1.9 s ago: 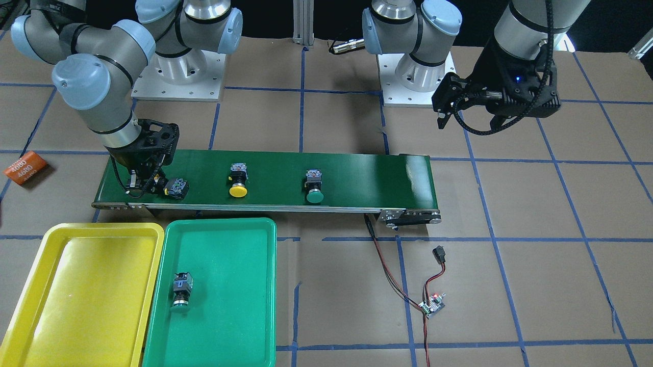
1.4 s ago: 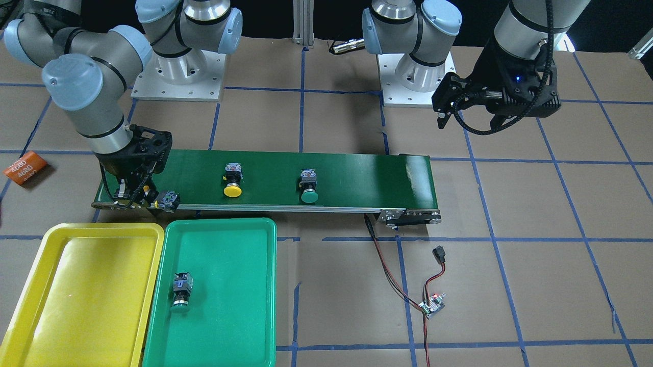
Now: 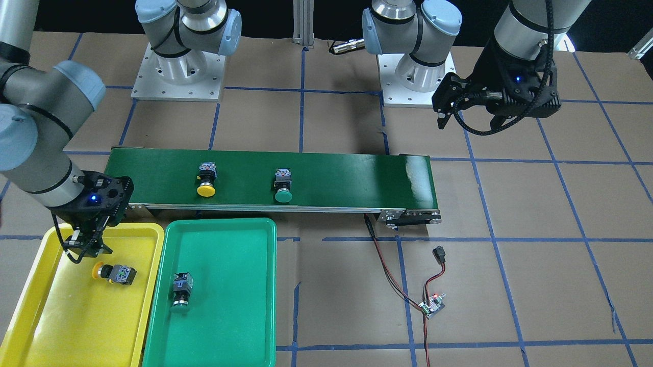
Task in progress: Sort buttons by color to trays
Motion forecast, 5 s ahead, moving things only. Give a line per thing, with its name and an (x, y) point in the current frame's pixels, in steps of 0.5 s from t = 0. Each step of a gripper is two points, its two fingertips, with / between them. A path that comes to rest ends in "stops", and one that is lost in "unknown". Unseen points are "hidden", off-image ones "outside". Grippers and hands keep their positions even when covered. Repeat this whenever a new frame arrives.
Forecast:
yellow push button: (206, 179) (198, 179) (191, 179) (185, 179) (177, 179) (169, 179) (161, 179) (143, 202) (119, 235) (93, 265) (89, 273)
green push button: (283, 186) (275, 186) (267, 185) (261, 185) (253, 185) (245, 185) (237, 185) (229, 185) (221, 185) (214, 185) (209, 184)
robot's right gripper: (123, 222)/(110, 255) (161, 196)/(140, 226) (183, 184)/(152, 207) (187, 183)/(148, 201) (182, 184)/(141, 195) (176, 181)/(137, 188) (178, 181)/(142, 188) (168, 186)/(154, 189) (149, 213)/(135, 216) (109, 268)/(92, 272) (84, 274)/(68, 279)

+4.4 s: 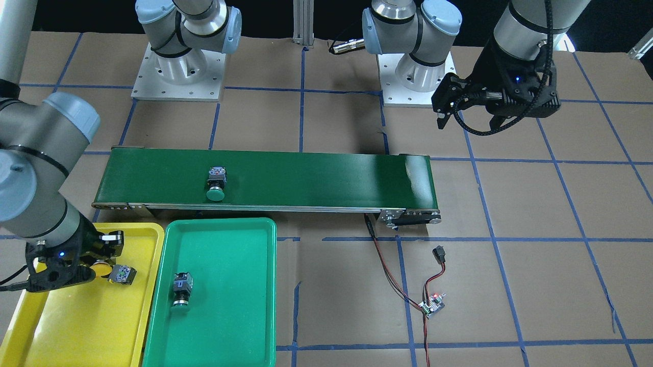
yellow push button: (100, 260) (89, 271) (87, 279) (81, 279) stops
green push button: (215, 185) (210, 184) (205, 184) (196, 183) (187, 183) (180, 183) (173, 183) (169, 188) (169, 199) (173, 214) (187, 239)
robot's right gripper: (116, 260)/(100, 264) (88, 274)/(71, 279) (90, 265)/(54, 278) (119, 229)/(74, 244) (154, 192)/(112, 201) (180, 177)/(141, 182) (190, 175)/(153, 179) (188, 177)/(163, 179) (181, 183)/(164, 184) (190, 211)/(172, 213) (205, 244)/(184, 248)

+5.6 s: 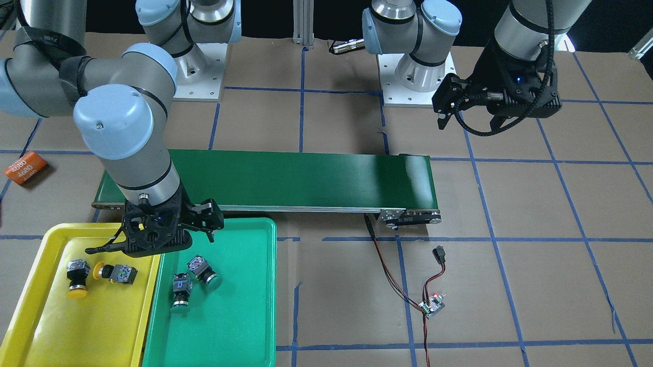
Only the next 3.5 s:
robot's right gripper: (212, 240)/(165, 249) (208, 221)/(157, 230) (194, 149)/(137, 157) (192, 129)/(135, 136) (199, 126)/(145, 134) (199, 126)/(146, 126) stops

